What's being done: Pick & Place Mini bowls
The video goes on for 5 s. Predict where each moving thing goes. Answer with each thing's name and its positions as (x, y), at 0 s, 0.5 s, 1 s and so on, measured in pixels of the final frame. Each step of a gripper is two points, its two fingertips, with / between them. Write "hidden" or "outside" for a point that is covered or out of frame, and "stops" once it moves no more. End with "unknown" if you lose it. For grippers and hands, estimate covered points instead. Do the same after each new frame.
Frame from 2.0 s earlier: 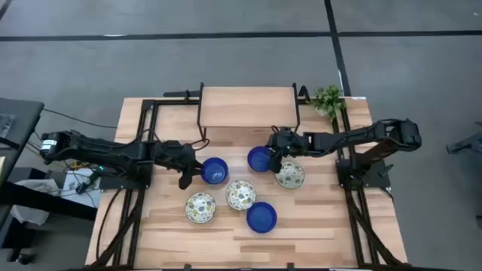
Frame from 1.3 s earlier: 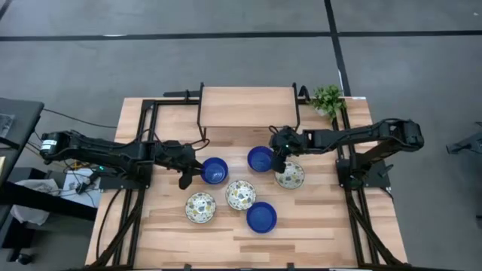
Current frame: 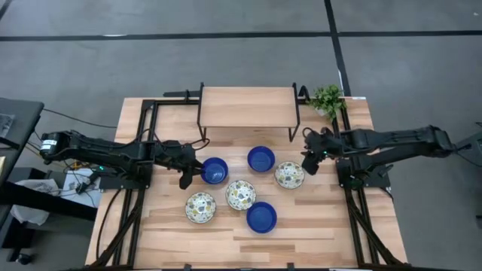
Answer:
robot's right gripper: (301, 153)/(304, 149) (301, 155)/(305, 151) (298, 158)/(301, 153) (297, 161)/(300, 156) (297, 165)/(301, 158) (292, 166)/(296, 157) (292, 168)/(295, 160) (293, 166)/(295, 161) (292, 164)/(293, 163) (292, 164)/(292, 164) (290, 161)/(290, 161)

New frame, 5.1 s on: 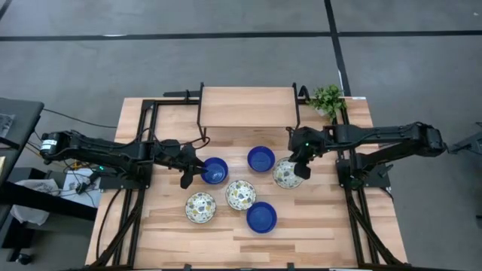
floral patterned bowl: (288, 173) (273, 143) (262, 116) (269, 106) stops
robot's left gripper: (208, 167)/(208, 171) (208, 167)/(208, 171) (208, 167)/(208, 171) (208, 166)/(208, 171) (209, 166)/(209, 171) (209, 166)/(209, 171) (209, 166)/(209, 171) (209, 171)/(208, 176) (207, 181)/(205, 186) (214, 190)/(213, 196) (203, 214)/(202, 218)
robot's right gripper: (289, 160)/(289, 160) (275, 141)/(275, 141) (270, 105)/(270, 105) (278, 99)/(278, 99) (279, 100)/(281, 99) (281, 102)/(283, 100) (280, 103)/(286, 99) (281, 100)/(289, 94) (292, 93)/(298, 86) (290, 117)/(293, 108) (289, 141)/(291, 131)

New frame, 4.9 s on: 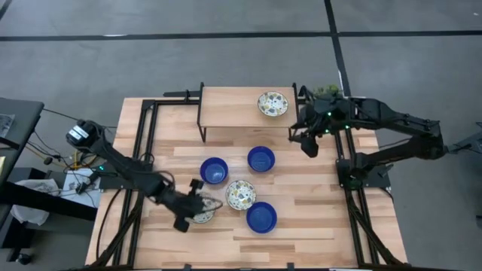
robot's left gripper: (207, 209)/(205, 213) (201, 215)/(199, 221) (201, 216)/(198, 225) (201, 216)/(198, 225) (201, 216)/(198, 224) (201, 216)/(198, 224) (201, 216)/(198, 224) (201, 216)/(198, 224) (201, 215)/(198, 224) (200, 217)/(199, 222) (199, 228)/(199, 228)
robot's right gripper: (289, 139)/(291, 129) (287, 146)/(289, 135) (288, 152)/(288, 141) (288, 152)/(288, 141) (288, 152)/(288, 141) (288, 152)/(288, 141) (287, 152)/(288, 142) (288, 157)/(288, 146) stops

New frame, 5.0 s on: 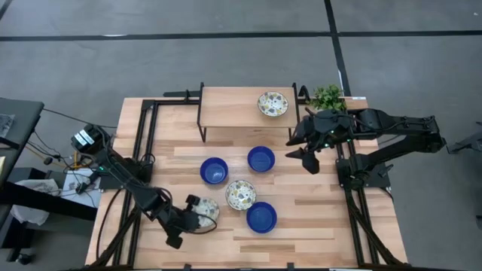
floral patterned bowl: (203, 212) (210, 213) (220, 209) (230, 193) (235, 181) (236, 177) (238, 173) (240, 172) (241, 174) (243, 176) (245, 177)
robot's left gripper: (199, 228)/(199, 228) (203, 229)/(203, 230) (214, 227)/(214, 227) (226, 204)/(226, 204) (231, 195)/(231, 195) (234, 190)/(234, 190) (236, 186)/(236, 187) (239, 186)/(239, 186) (240, 188)/(239, 189) (239, 186)/(238, 189) (238, 184)/(236, 189)
robot's right gripper: (286, 155)/(286, 146) (275, 167)/(275, 158) (246, 178)/(246, 170) (241, 179)/(241, 172) (243, 173)/(245, 165) (244, 172)/(245, 166) (245, 168)/(246, 164) (245, 164)/(246, 163) (247, 166)/(247, 166) (249, 167)/(249, 167) (252, 168)/(252, 168)

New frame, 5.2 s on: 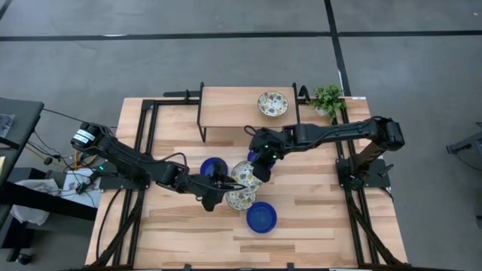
floral patterned bowl: (246, 178) (252, 172) (261, 144) (271, 108) (272, 98) (273, 101) stops
robot's left gripper: (237, 180)/(235, 185) (222, 169)/(221, 175) (211, 165)/(211, 172) (203, 161)/(203, 168) stops
robot's right gripper: (252, 167)/(252, 167) (256, 162)/(256, 162) (269, 131)/(269, 131) (281, 97)/(281, 97) (284, 94)/(284, 94) (285, 98)/(285, 98) (283, 98)/(286, 98) (284, 92)/(286, 90) (302, 71)/(306, 68) (299, 71)/(300, 70) (302, 68)/(303, 67)

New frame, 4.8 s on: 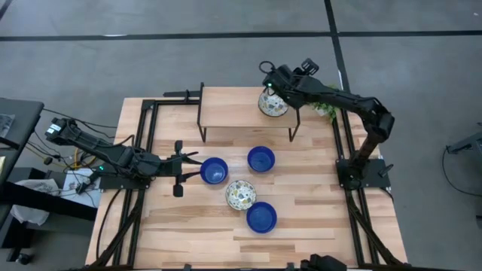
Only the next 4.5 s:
robot's left gripper: (204, 165)/(204, 171) (204, 165)/(204, 171) (206, 166)/(206, 173) (206, 166)/(206, 173) (206, 166)/(206, 173) (206, 166)/(206, 173) (206, 166)/(206, 173) (207, 167)/(207, 174) (214, 187)/(213, 193) (223, 197)/(221, 203)
robot's right gripper: (299, 70)/(300, 70) (298, 63)/(299, 62) (288, 66)/(288, 66) (289, 69)/(289, 69) (294, 65)/(294, 65) (307, 81)/(307, 81) (304, 84)/(304, 84) (303, 83)/(303, 83) (298, 102)/(298, 102) (282, 178)/(282, 178)

